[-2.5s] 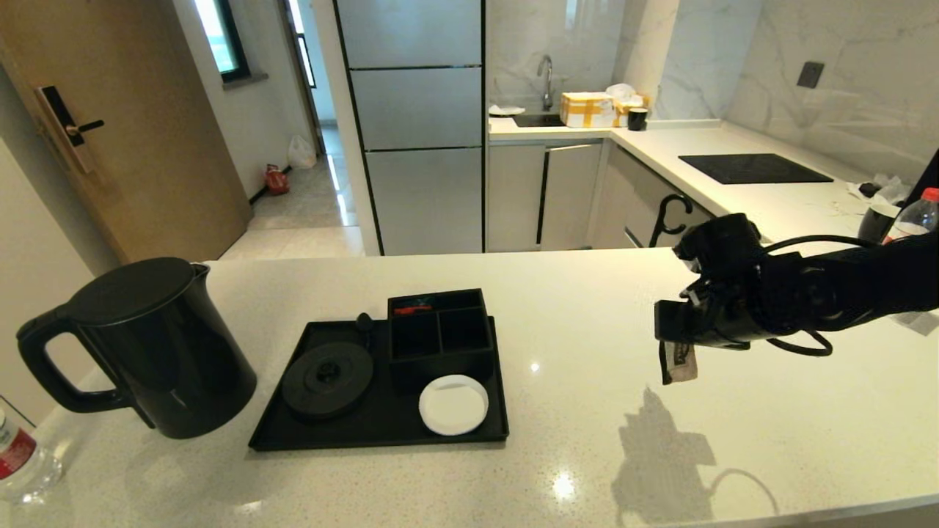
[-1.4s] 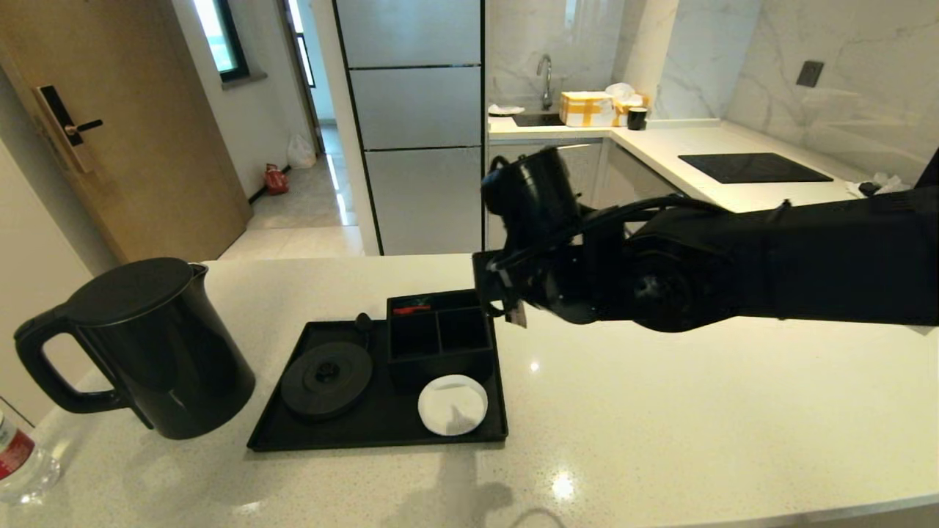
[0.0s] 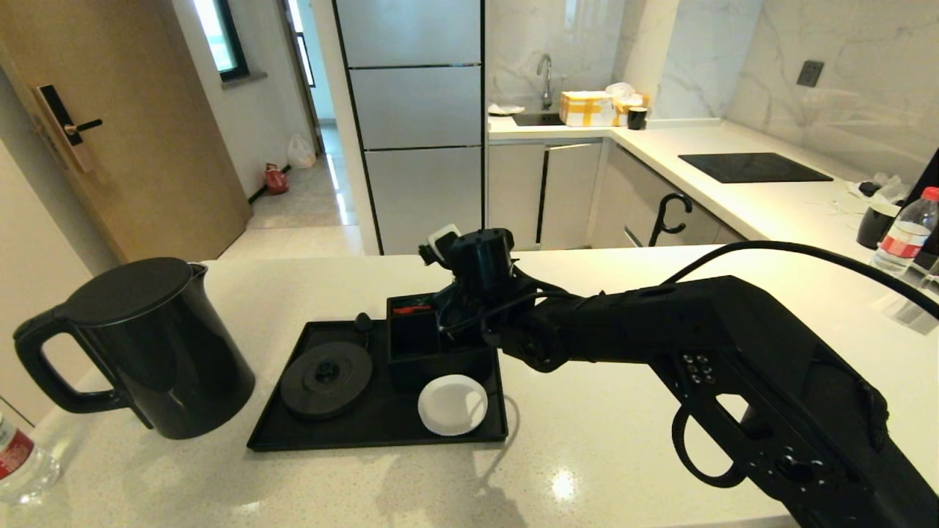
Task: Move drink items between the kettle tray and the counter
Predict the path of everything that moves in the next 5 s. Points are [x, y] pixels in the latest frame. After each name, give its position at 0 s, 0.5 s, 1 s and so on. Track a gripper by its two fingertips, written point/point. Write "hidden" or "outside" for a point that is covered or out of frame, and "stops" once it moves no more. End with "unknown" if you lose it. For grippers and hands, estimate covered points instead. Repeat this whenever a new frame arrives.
robot's right gripper: [453, 276]/[454, 275] [458, 273]/[460, 272] [458, 279]/[460, 278] [458, 287]/[460, 287] [442, 296]/[466, 283] [434, 300]/[478, 276] [433, 293]/[485, 267] [447, 271]/[509, 249] [573, 249]/[617, 243] [901, 231]/[905, 231] outside

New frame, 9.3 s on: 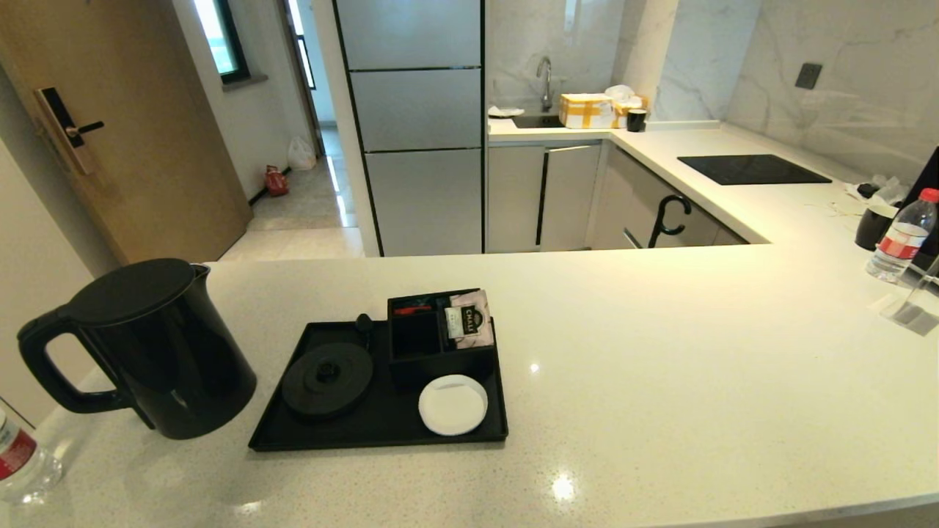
robot's left gripper: outside outside outside outside outside outside outside outside outside outside outside/[17, 412]

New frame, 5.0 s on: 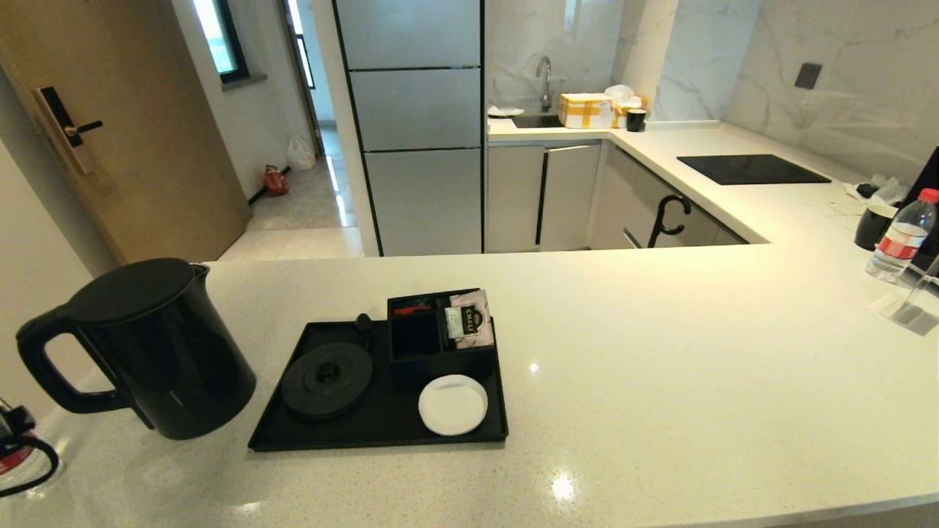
clear water bottle with red label: [7, 444] [7, 444] [7, 445] [4, 444] [4, 432] [34, 393] [64, 354] [111, 322] [223, 316] [335, 311] [410, 314]
robot's left gripper: outside/[17, 412] outside/[22, 406] outside/[13, 411] outside/[5, 414] outside outside outside [154, 309]/[190, 302] [320, 313]/[348, 312] [382, 295]/[415, 303] [409, 291]/[444, 300]

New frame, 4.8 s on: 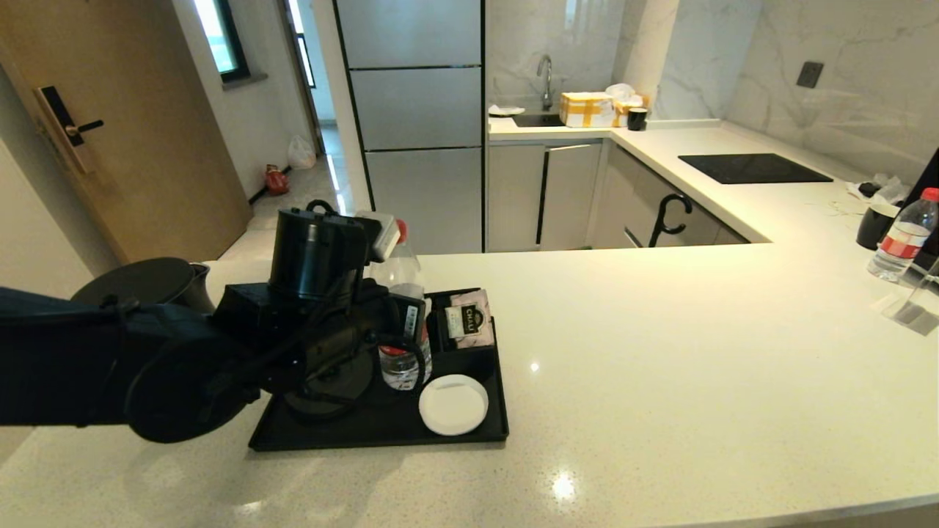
clear water bottle with red label: [402, 308] [423, 323] [444, 339] [463, 353] [459, 354] stops
robot's left gripper: [396, 292]/[431, 301] [427, 306]/[461, 317] [448, 330]/[481, 342] [452, 339]/[484, 351] [441, 336]/[488, 350] [427, 334]/[487, 350] [418, 348]/[487, 369] [395, 372]/[473, 405] [320, 365]/[374, 387] [93, 342]/[98, 341] [45, 340]/[51, 340]

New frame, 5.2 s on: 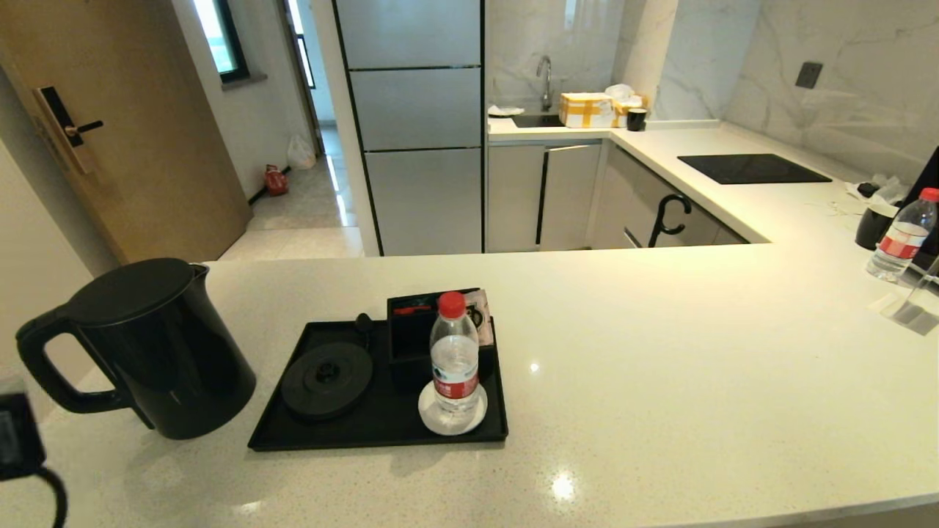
robot's left gripper: [5, 384]/[11, 383] outside outside outside outside/[39, 449] outside/[68, 396] outside/[62, 397] outside/[70, 382] outside/[69, 372] outside/[61, 369] outside/[78, 358]

